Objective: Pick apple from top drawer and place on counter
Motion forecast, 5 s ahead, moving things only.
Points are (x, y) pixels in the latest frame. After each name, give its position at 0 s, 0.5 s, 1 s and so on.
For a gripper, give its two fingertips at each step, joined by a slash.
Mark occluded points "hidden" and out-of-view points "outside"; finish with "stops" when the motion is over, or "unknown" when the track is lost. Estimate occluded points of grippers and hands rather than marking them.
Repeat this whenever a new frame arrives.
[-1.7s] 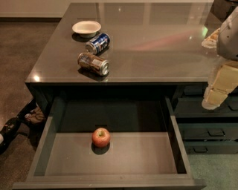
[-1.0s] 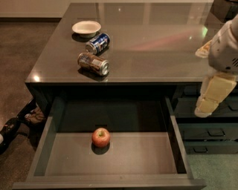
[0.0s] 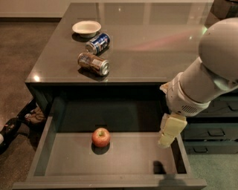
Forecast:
robot gripper: (161, 88)/(162, 145) (149, 95)/(147, 151) (138, 101)/(133, 157) (117, 112)/(111, 170) (111, 115)/(104, 172) (109, 113)/(103, 168) (104, 108)/(98, 155) (105, 108)/(99, 155) (107, 110)/(101, 155) (99, 117)/(95, 159) (99, 120)/(95, 161)

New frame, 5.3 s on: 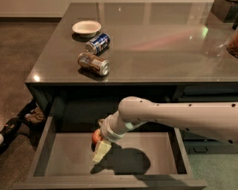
red apple: (101, 137) (99, 139) (99, 140) (97, 139) (96, 130) (95, 117) (94, 105) (99, 82) (103, 59) (112, 55) (121, 51)
robot gripper: (99, 122)/(95, 162) (96, 128)/(94, 155) (95, 131)/(93, 152) (93, 131)/(91, 152) (91, 122)/(90, 143) (89, 109)/(89, 131) (88, 95)/(89, 118) (92, 72)/(93, 96) (96, 49)/(98, 75) (106, 45)/(106, 70) (115, 42)/(115, 65)

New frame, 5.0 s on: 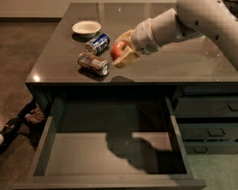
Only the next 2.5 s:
red apple: (121, 51) (127, 57) (139, 66) (141, 66) stops
robot gripper: (115, 42)/(115, 65) (122, 49)/(121, 70) (135, 59)/(133, 78) (137, 59)/(135, 78) stops

